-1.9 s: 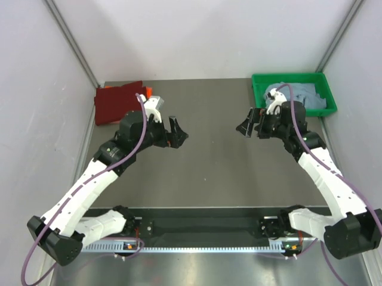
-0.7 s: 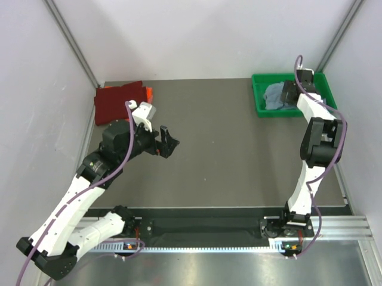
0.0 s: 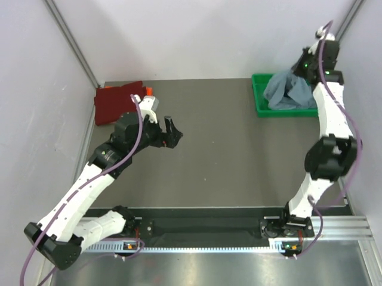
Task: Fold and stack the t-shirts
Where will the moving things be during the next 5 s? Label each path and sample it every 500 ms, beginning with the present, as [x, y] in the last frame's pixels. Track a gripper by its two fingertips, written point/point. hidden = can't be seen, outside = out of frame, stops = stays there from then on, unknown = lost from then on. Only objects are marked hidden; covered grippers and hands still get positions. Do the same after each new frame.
blue-grey t-shirt: [290, 92] [249, 122] [236, 153] [233, 159] [230, 157] [222, 153] stops
robot's left gripper: [163, 130]/[181, 133] [157, 128]/[176, 126] [163, 145]/[181, 144] [200, 152]/[216, 158] [194, 153]/[194, 153] [157, 148]/[171, 147] [163, 142]/[178, 141] [166, 147]/[177, 147] [176, 148]/[176, 148] [180, 148]/[180, 148] [187, 119]/[187, 119]
robot's right gripper: [292, 67]/[292, 67] [253, 91]/[253, 91] [237, 148]/[245, 148] [255, 142]/[263, 144] [252, 145]/[259, 146] [247, 150]/[254, 152] [240, 145]/[251, 148] [243, 133]/[254, 136] [229, 124]/[239, 126] [223, 125]/[226, 125] [234, 102]/[237, 103]

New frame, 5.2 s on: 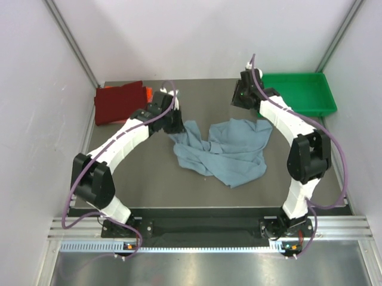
blue-grey t-shirt: [224, 151] [224, 153] [224, 153] [229, 128] [219, 153] [217, 159] stops
robot's left gripper: [185, 131]/[185, 131] [180, 149]/[180, 149] [178, 147]/[178, 147] [174, 108]/[174, 108] [161, 172]/[169, 170] [147, 146]/[160, 140] [136, 144]/[144, 138] [135, 139]/[142, 134] [138, 135]/[142, 133] [143, 137]/[143, 137] [133, 138]/[133, 138]
robot's right gripper: [232, 103]/[238, 104] [229, 123]/[235, 125] [232, 120]/[232, 120] [287, 85]/[287, 85] [276, 172]/[278, 173] [271, 150]/[277, 153] [257, 139]/[262, 140] [254, 138]/[258, 139] [255, 137]/[259, 138] [254, 137]/[259, 138] [238, 122]/[244, 123]

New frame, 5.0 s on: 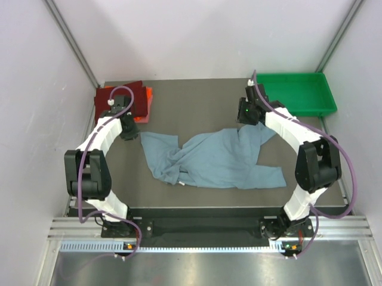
blue-grey t-shirt: [217, 159] [217, 159] [217, 159] [217, 159] [217, 159] [217, 159] [216, 155] [218, 136] [229, 139] [229, 140] [219, 153]
robot's left gripper: [133, 139]/[135, 138] [140, 142]/[146, 140] [142, 138]/[142, 138] [145, 135]/[145, 135] [145, 135]/[145, 135] [147, 133]/[147, 133] [145, 122]/[145, 122] [131, 97]/[131, 97] [144, 162]/[144, 162] [140, 161]/[140, 161] [131, 152]/[131, 152]
robot's right gripper: [237, 121]/[243, 122] [233, 127]/[239, 127] [234, 128]/[240, 128] [244, 118]/[252, 119] [258, 121]/[266, 122] [255, 124]/[262, 125] [257, 122]/[257, 122] [291, 125]/[292, 125] [275, 150]/[281, 153] [224, 108]/[230, 108] [221, 154]/[224, 154]

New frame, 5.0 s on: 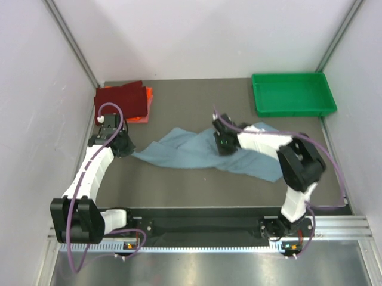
blue-grey t-shirt: [218, 153] [226, 163] [226, 163] [226, 163] [230, 158] [234, 153] [235, 151] [234, 149] [227, 134] [222, 150] [220, 157]
robot's left gripper: [131, 152]/[131, 152] [138, 159]/[138, 159] [144, 158]/[144, 158] [145, 156]/[145, 156] [138, 119]/[138, 119] [145, 166]/[145, 166] [144, 156]/[144, 156] [145, 152]/[145, 152] [132, 111]/[132, 111] [145, 162]/[145, 162] [145, 161]/[145, 161]
robot's right gripper: [221, 154]/[224, 154] [231, 143]/[240, 144] [225, 141]/[232, 143] [229, 143]/[229, 143] [246, 98]/[246, 98] [252, 156]/[255, 156] [226, 116]/[238, 117] [230, 118]/[230, 118] [250, 95]/[250, 95] [262, 171]/[268, 172] [253, 146]/[260, 148]

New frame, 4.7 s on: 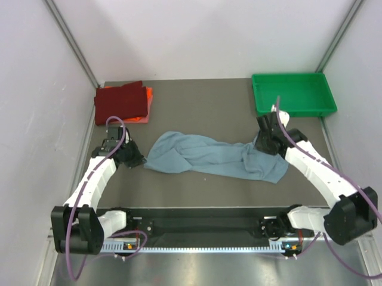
blue-grey t-shirt: [220, 157] [220, 157] [220, 157] [220, 157] [216, 150] [212, 144] [211, 131] [212, 113] [195, 79] [192, 136] [198, 155]
robot's left gripper: [145, 161]/[145, 161] [145, 161]/[145, 161] [145, 160]/[145, 160] [145, 160]/[145, 160] [135, 128]/[135, 128] [100, 90]/[100, 90] [94, 79]/[94, 79] [115, 35]/[115, 35] [89, 10]/[89, 10] [11, 66]/[11, 66] [55, 31]/[55, 31]
robot's right gripper: [259, 146]/[266, 149] [248, 148]/[254, 150] [244, 151]/[250, 152] [248, 156]/[248, 156] [271, 120]/[271, 120] [328, 104]/[328, 104] [342, 102]/[342, 102] [303, 41]/[303, 41] [326, 34]/[326, 34] outside outside

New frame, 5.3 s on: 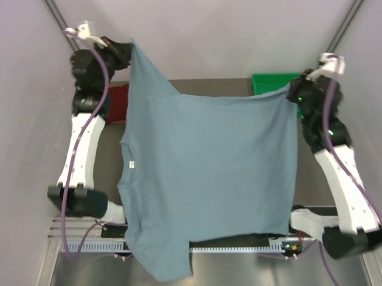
blue-grey t-shirt: [202, 166] [204, 146] [204, 146] [204, 149] [204, 152] [204, 161] stops
robot's left gripper: [131, 43]/[131, 43] [156, 70]/[156, 70] [151, 70]/[151, 70] [149, 73]/[149, 73] [145, 88]/[145, 88] [148, 125]/[148, 125] [151, 151]/[151, 151] [146, 158]/[152, 154] [146, 155]/[151, 152] [145, 160]/[150, 156] [142, 156]/[147, 152]
robot's right gripper: [295, 80]/[295, 80] [271, 85]/[271, 85] [275, 81]/[275, 81] [258, 82]/[258, 82] [284, 98]/[284, 98] [281, 122]/[281, 122] [283, 133]/[283, 133] [282, 141]/[287, 145] [286, 152]/[290, 156] [283, 160]/[286, 163] [286, 163]/[286, 163]

